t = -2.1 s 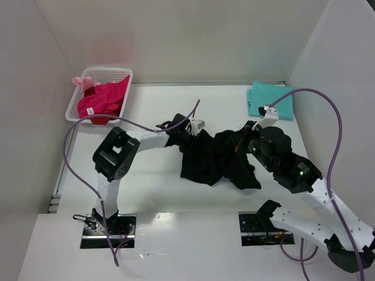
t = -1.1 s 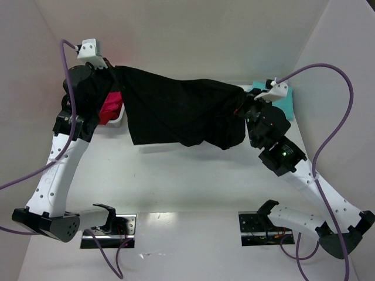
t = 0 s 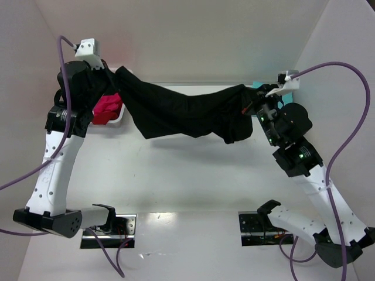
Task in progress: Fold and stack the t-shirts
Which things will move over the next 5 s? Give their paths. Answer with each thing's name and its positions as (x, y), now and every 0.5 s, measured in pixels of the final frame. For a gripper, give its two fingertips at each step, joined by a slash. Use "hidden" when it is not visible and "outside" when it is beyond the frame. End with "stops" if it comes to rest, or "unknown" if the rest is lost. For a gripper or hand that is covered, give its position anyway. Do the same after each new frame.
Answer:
black t-shirt: (185, 111) (185, 131) (198, 149) (199, 154) (199, 154) (199, 154) (196, 149) (188, 135) (200, 122) (191, 111) (183, 135)
left gripper: (116, 85)/(118, 83) (117, 95)/(119, 93) (139, 120)/(142, 118) (146, 127)/(154, 125) (147, 135)/(156, 128) (147, 140)/(152, 133) (145, 129)/(147, 125) (137, 100)/(139, 97) (125, 96)/(127, 93) (108, 89)/(110, 87) (117, 108)/(120, 105)
right gripper: (243, 111)/(241, 108) (244, 122)/(243, 118) (241, 136)/(240, 134) (238, 140)/(236, 138) (237, 140)/(235, 138) (237, 140)/(235, 138) (238, 139)/(237, 137) (243, 135)/(242, 133) (254, 120)/(252, 117) (258, 114)/(256, 111) (241, 131)/(237, 126)

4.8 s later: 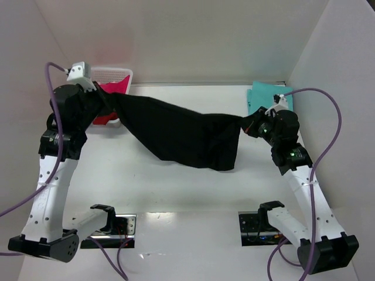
black t-shirt: (184, 132) (181, 142) (179, 143) (179, 144) (179, 145) (179, 145) (183, 122) (181, 99) (179, 91) (180, 95) (181, 98)
left gripper: (111, 104)/(114, 102) (129, 114)/(130, 112) (133, 114)/(135, 112) (135, 115)/(137, 113) (135, 116)/(137, 114) (135, 116)/(137, 114) (123, 104)/(125, 102) (106, 84)/(108, 81) (91, 68)/(93, 65) (87, 73)/(90, 70) (83, 78)/(86, 75)
right gripper: (243, 129)/(240, 123) (236, 136)/(232, 131) (232, 142)/(225, 134) (228, 146)/(219, 139) (223, 144)/(217, 140) (221, 140)/(218, 137) (230, 101)/(228, 98) (249, 80)/(247, 76) (269, 87)/(267, 83) (270, 86)/(268, 82) (275, 86)/(274, 82)

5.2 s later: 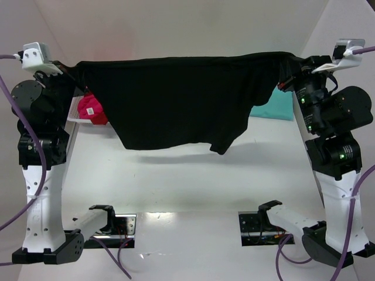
black t-shirt: (182, 100) (185, 114) (181, 127) (182, 144) (181, 143) (180, 146) stops
left gripper: (81, 80)/(84, 77) (91, 84)/(93, 81) (100, 94)/(103, 91) (122, 109)/(124, 107) (126, 107)/(128, 104) (128, 107)/(130, 105) stops
right gripper: (280, 87)/(278, 83) (271, 100)/(269, 96) (254, 105)/(252, 101) (229, 115)/(228, 113) (227, 120)/(226, 117) (225, 132)/(223, 130) (227, 135)/(221, 129) (233, 135)/(222, 124) (237, 136)/(226, 118) (238, 142)/(229, 118) (237, 140)/(229, 120)

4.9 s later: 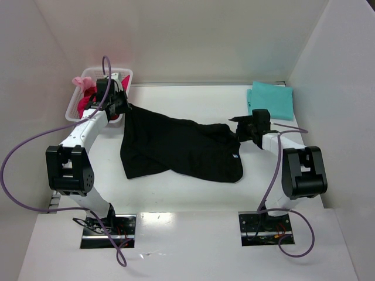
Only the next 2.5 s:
black t-shirt: (180, 146) (180, 146) (182, 142) (186, 127) (188, 107) (190, 88)
left gripper: (129, 109)/(131, 107) (129, 109)/(131, 107) (127, 107)/(129, 105) (118, 100)/(120, 97) (108, 85)/(110, 82) (97, 68)/(100, 65)
right gripper: (237, 140)/(229, 120) (236, 134)/(229, 121) (238, 121)/(234, 116) (251, 96)/(249, 91) (267, 80)/(265, 74) (283, 71)/(281, 63)

